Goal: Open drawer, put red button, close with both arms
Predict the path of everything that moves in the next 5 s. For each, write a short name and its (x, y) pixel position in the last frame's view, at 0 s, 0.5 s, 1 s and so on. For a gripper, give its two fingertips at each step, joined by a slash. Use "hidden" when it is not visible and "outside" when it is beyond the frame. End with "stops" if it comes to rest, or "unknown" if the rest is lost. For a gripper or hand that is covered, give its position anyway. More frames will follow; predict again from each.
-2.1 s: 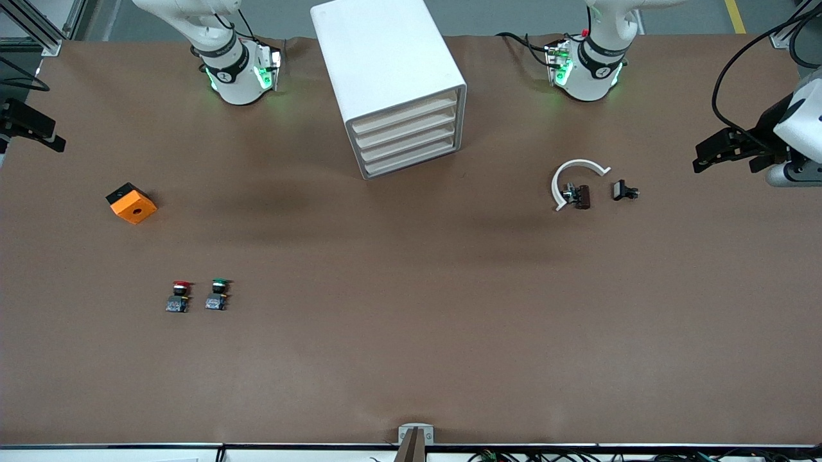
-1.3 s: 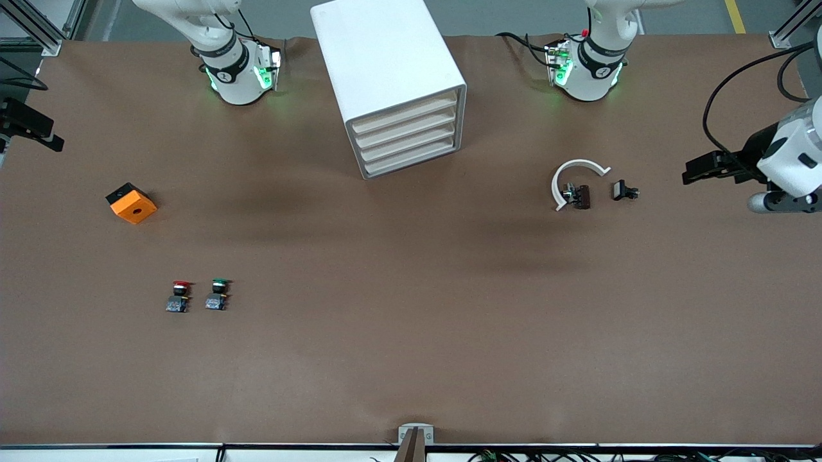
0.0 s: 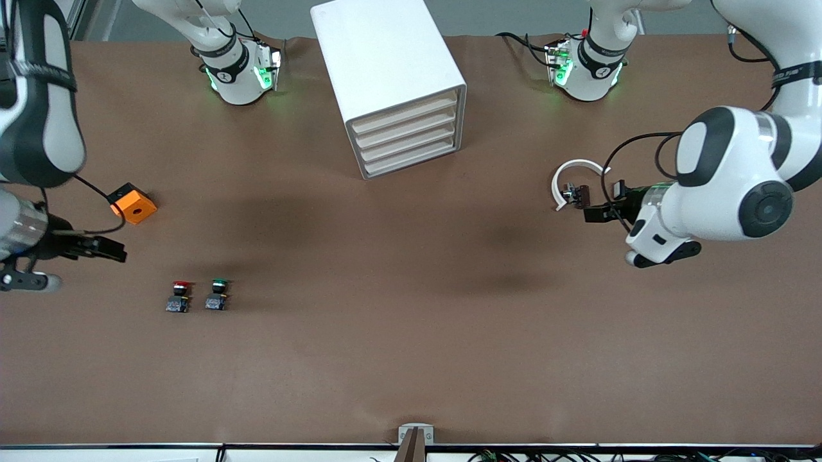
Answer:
red push button: (179, 296) (179, 296) (179, 296) (179, 296) (179, 296) (179, 296) (176, 292) (174, 287) (170, 280) (146, 240) (116, 175)
robot's left gripper: (588, 211)/(626, 202) (548, 211)/(583, 194) (523, 205)/(554, 181) (506, 204)/(528, 174) (491, 203)/(503, 172) (483, 175)/(490, 148) (471, 160)/(476, 137) (456, 150)/(461, 128) (443, 140)/(446, 121) (439, 126)/(440, 116) (437, 113)/(438, 108)
robot's right gripper: (75, 253)/(120, 256) (113, 289)/(151, 292) (137, 303)/(171, 306) (149, 302)/(182, 305) (159, 302)/(192, 304) (160, 301)/(193, 303) (169, 300)/(189, 301) (173, 300)/(188, 301) (165, 283)/(180, 287) (139, 239)/(156, 244) (112, 179)/(129, 186)

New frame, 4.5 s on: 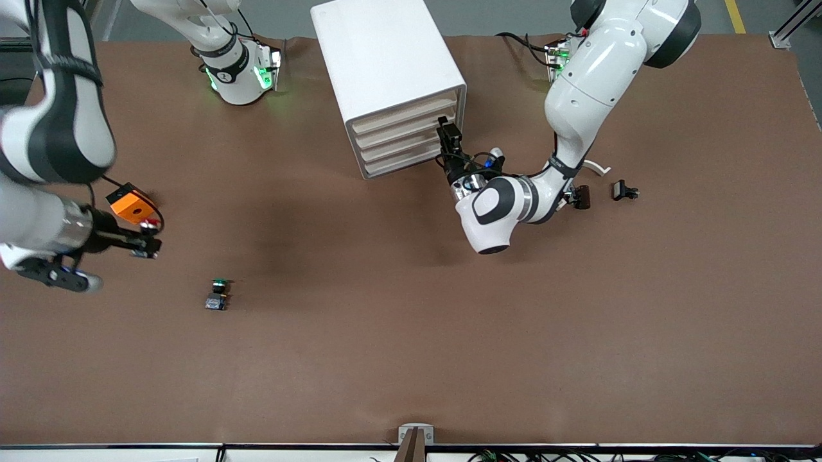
red push button: (146, 240) (116, 176) (192, 167) (247, 156) (301, 144) (348, 134) (369, 129) (395, 145) (418, 156) (426, 153) (425, 154)
white cabinet drawer: (397, 95) (397, 95) (397, 95) (400, 104) (402, 114) (406, 126) (412, 144) (414, 151) stops
robot's left gripper: (439, 126)/(440, 116) (437, 113)/(438, 108) (438, 110)/(438, 108) (438, 111)/(438, 109) (444, 124)/(444, 122) (451, 140)/(452, 138) (456, 158)/(457, 155) (458, 170)/(459, 164) (457, 178)/(461, 162) (457, 190)/(465, 164) (457, 200)/(472, 171)
robot's right gripper: (139, 240)/(156, 244) (112, 179)/(129, 186) (182, 167)/(198, 178) (268, 161)/(283, 171) (318, 143)/(332, 154) (341, 138)/(354, 149) (359, 129)/(371, 141) (386, 141)/(399, 152) (401, 158)/(413, 168) stops

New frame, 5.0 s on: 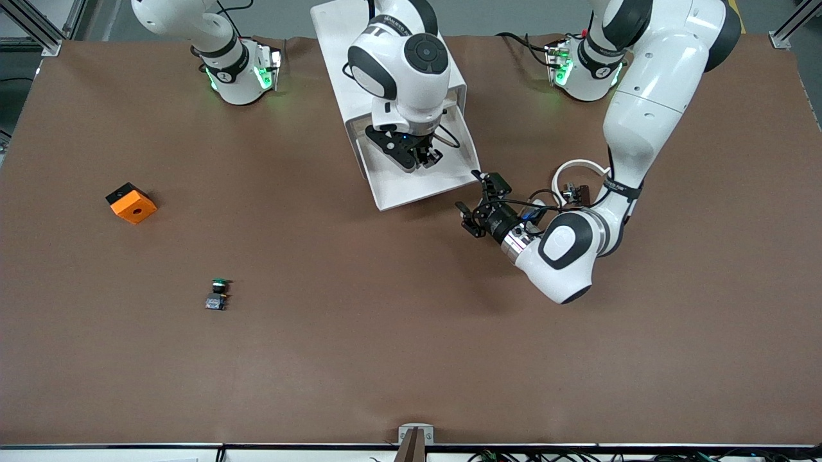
red push button: (425, 154) (415, 163) (412, 164) (412, 164) (412, 164) (412, 164) (412, 164) (412, 164) (409, 158) (406, 146) (403, 140)
white cabinet drawer: (415, 155) (415, 155) (415, 155) (415, 155) (415, 155) (415, 155) (415, 155) (415, 155) (413, 149) (410, 137) (406, 125)
robot's left gripper: (457, 200)/(472, 171) (460, 205)/(481, 176) (465, 221)/(491, 196) (454, 251)/(480, 225) (450, 264)/(477, 241) (432, 240)/(462, 224) (432, 229)/(463, 215) (420, 213)/(452, 200) (416, 204)/(449, 191) (411, 190)/(442, 177) (402, 173)/(434, 162)
robot's right gripper: (406, 155)/(418, 165) (396, 152)/(423, 175) (338, 169)/(373, 193) (264, 179)/(306, 201) (242, 179)/(287, 196) (151, 167)/(203, 171) (61, 167)/(113, 166) (40, 165)/(92, 167) (13, 164)/(65, 169) (8, 189)/(62, 193) outside/(47, 156)

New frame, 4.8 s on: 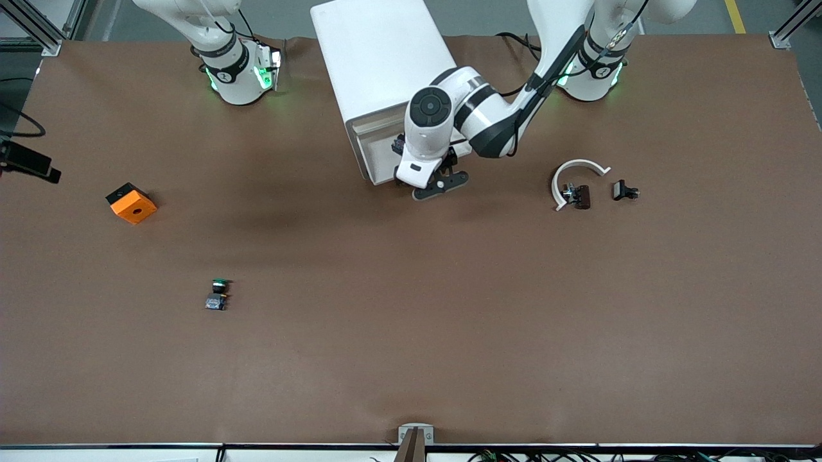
white cabinet drawer: (407, 130) (404, 118) (401, 109) (398, 99) stops
robot's left gripper: (408, 182)/(439, 170) (399, 167)/(432, 157) (396, 161)/(428, 151) (392, 152)/(424, 143) (388, 145)/(420, 135) (388, 145)/(420, 135) (390, 154)/(422, 143) (406, 179)/(438, 164) (427, 200)/(456, 181) (442, 215)/(470, 194) (459, 202)/(493, 188)
robot's right gripper: (2, 173)/(56, 178) outside/(48, 133) (12, 129)/(64, 134) (7, 124)/(60, 129) (3, 123)/(57, 129) (0, 123)/(54, 129) (7, 124)/(59, 129) (19, 122)/(70, 126) stops

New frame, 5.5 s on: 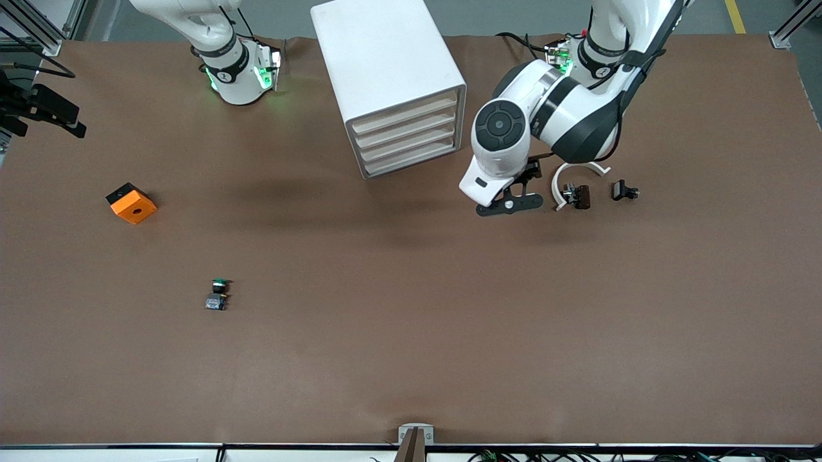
robot's left gripper: (484, 186)/(523, 179) (537, 188)/(581, 183) (601, 175)/(647, 171) (640, 167)/(688, 165) (646, 167)/(692, 165) (647, 167)/(693, 165) (646, 172)/(693, 170) (647, 176)/(693, 175) (670, 168)/(720, 166) (694, 157)/(746, 154) (695, 158)/(748, 155)
robot's right gripper: (27, 131)/(82, 133) (27, 131)/(82, 132) (27, 130)/(82, 132) (31, 130)/(85, 131) (31, 130)/(84, 132) (35, 131)/(88, 132) (39, 131)/(92, 132) (38, 136)/(90, 137) (39, 134)/(91, 134) (45, 129)/(98, 128) (60, 108)/(112, 106)

